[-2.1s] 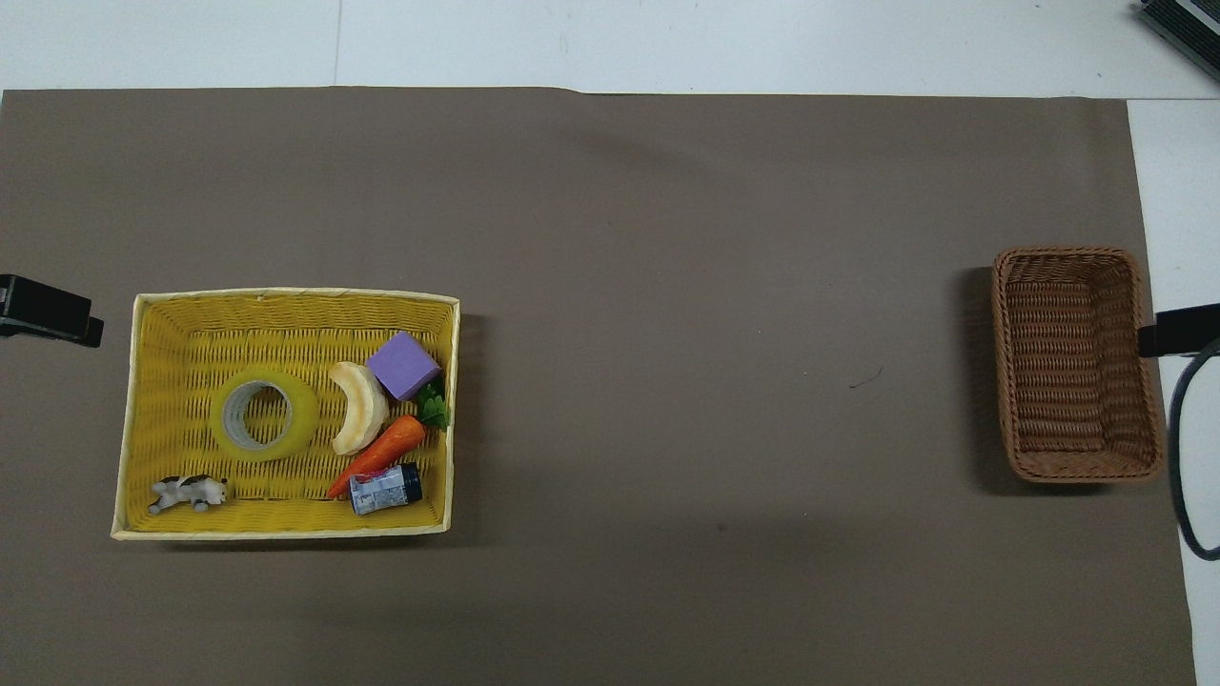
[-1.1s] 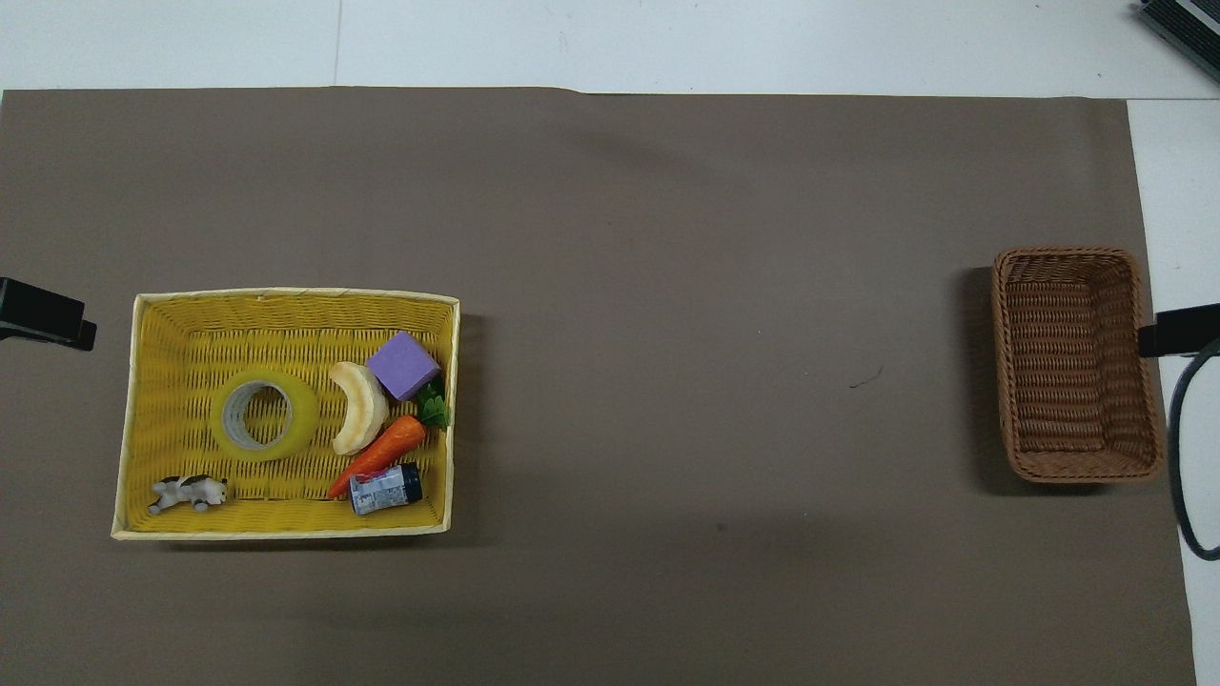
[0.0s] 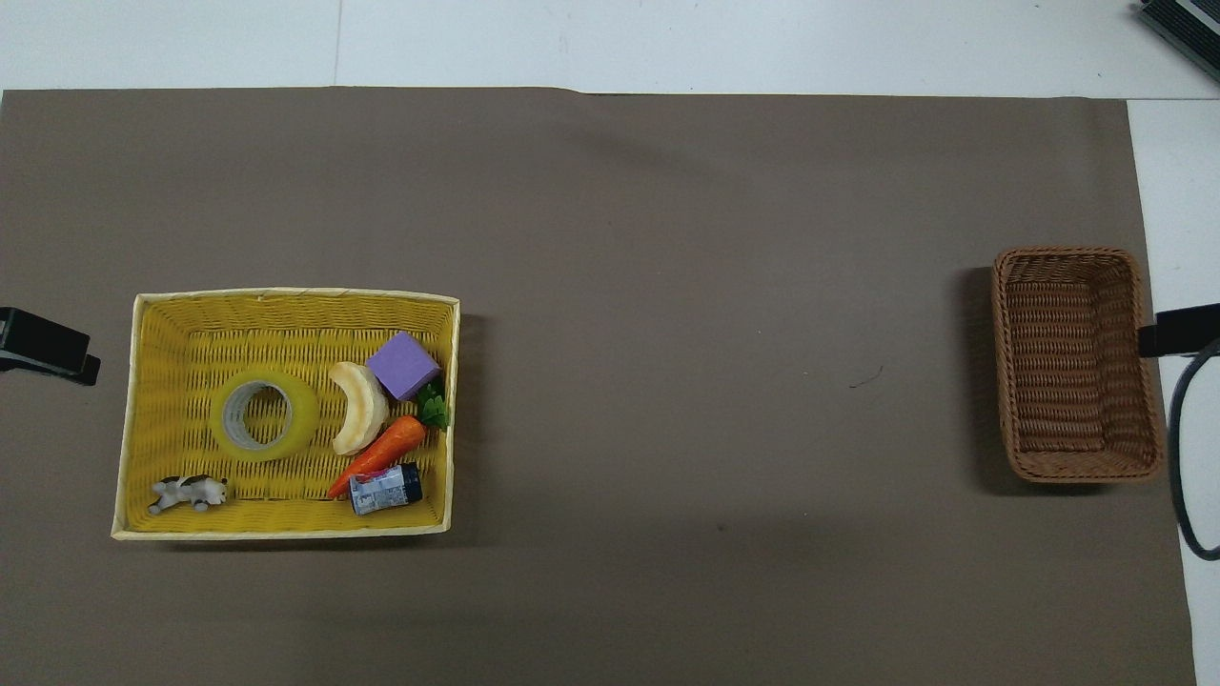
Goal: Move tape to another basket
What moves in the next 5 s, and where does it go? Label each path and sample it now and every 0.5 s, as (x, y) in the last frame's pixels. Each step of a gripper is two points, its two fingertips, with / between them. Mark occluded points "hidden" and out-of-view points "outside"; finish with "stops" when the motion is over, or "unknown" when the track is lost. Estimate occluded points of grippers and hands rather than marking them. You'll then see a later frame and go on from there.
robot's left gripper: (79, 369)/outside (86, 371)/outside (60, 370)/outside (60, 370)/outside (60, 370)/outside (64, 370)/outside (68, 367)/outside (122, 376)/(27, 375) (190, 394)/(113, 389) (233, 406)/(170, 403) (241, 412)/(216, 411)

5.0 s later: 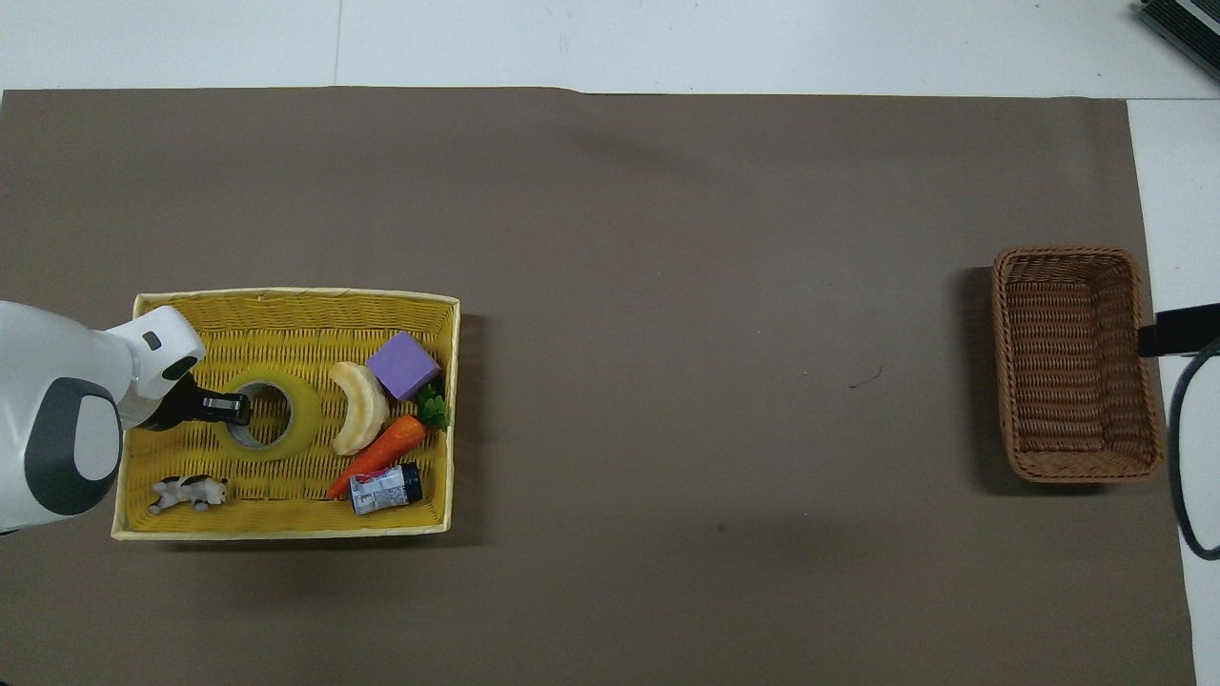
yellow tape roll: (265, 414) (241, 379) (273, 342) (418, 349) (541, 370) (651, 400) (750, 431) (804, 443) (822, 423) (847, 419) (944, 400)
robot's left gripper: (240, 412)/(218, 411) (202, 376)/(185, 376) (251, 344)/(234, 347) (390, 356)/(373, 363) (509, 387)/(492, 393) (656, 402)/(638, 410) (715, 440)/(695, 446) (769, 446)/(749, 452) (792, 425)/(772, 432) (790, 373)/(715, 418) (548, 284)/(486, 341)
robot's right gripper: outside/(1151, 346) outside/(1151, 346) outside/(1151, 346) outside/(1154, 349) (1148, 356)/(1040, 360) (933, 388)/(851, 397) (891, 418)/(834, 415) (868, 419)/(819, 420) (840, 425)/(817, 426) (829, 425)/(829, 425) (936, 403)/(936, 403)

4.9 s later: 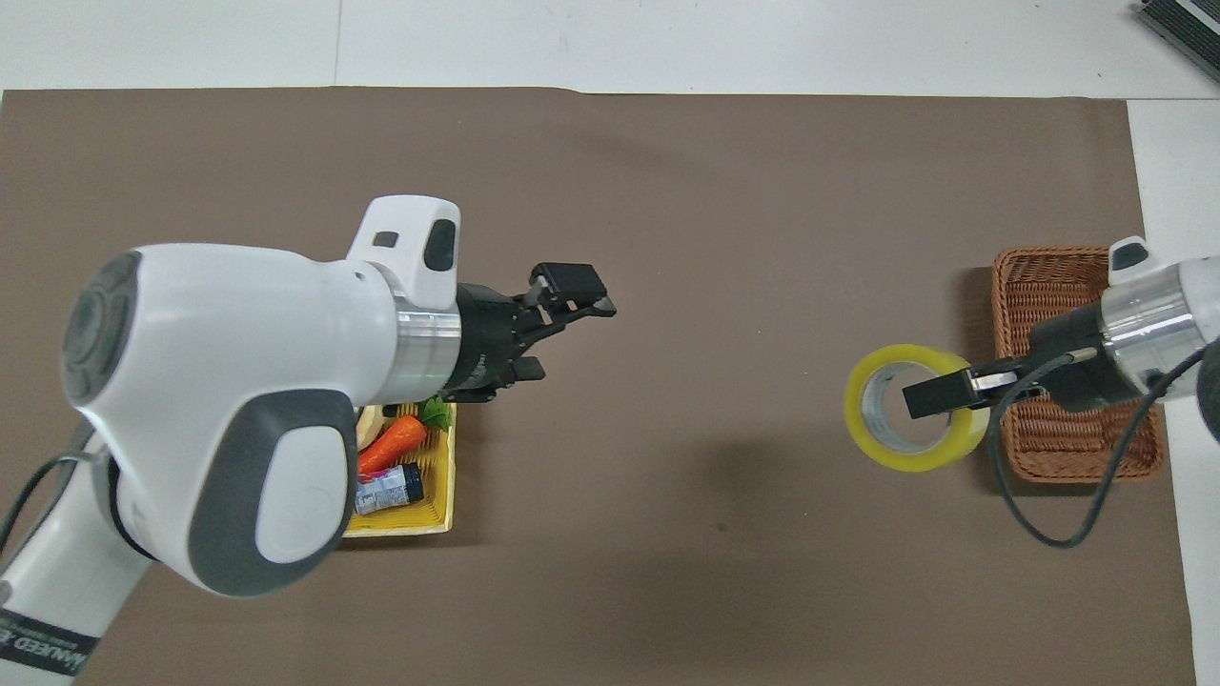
yellow tape roll: (915, 408) (1031, 377) (1083, 379) (1085, 381) (1079, 368) stops
robot's left gripper: (607, 302)/(543, 362) (396, 250)/(323, 294) (238, 261)/(145, 267) (99, 323)/outside (58, 330)/outside stops
robot's right gripper: (897, 412)/(897, 412) (1025, 381)/(1025, 381) (1079, 381)/(1079, 381) (1083, 384)/(1080, 385) (1112, 350)/(1076, 367) (1110, 283)/(1060, 309) (1087, 262)/(1011, 281) (1106, 270)/(1013, 279) outside/(1146, 291) outside/(1129, 318) outside/(1132, 336)

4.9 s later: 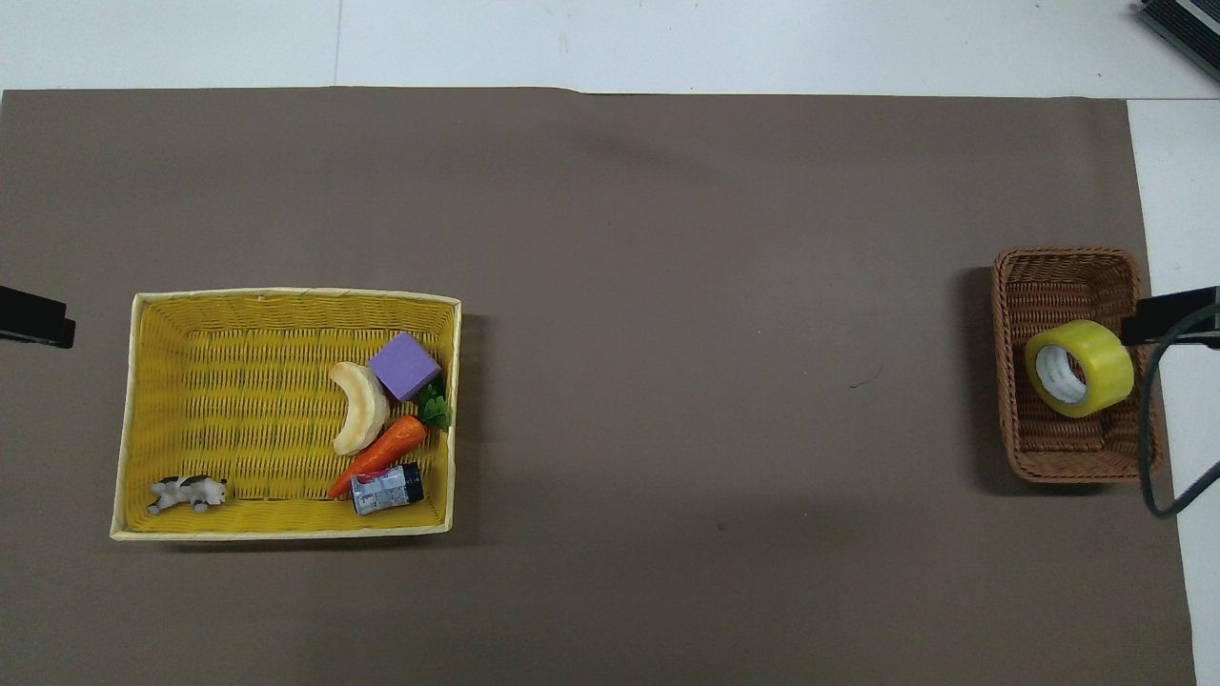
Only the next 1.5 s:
robot's right gripper: outside/(1135, 331) outside/(1108, 359) stops

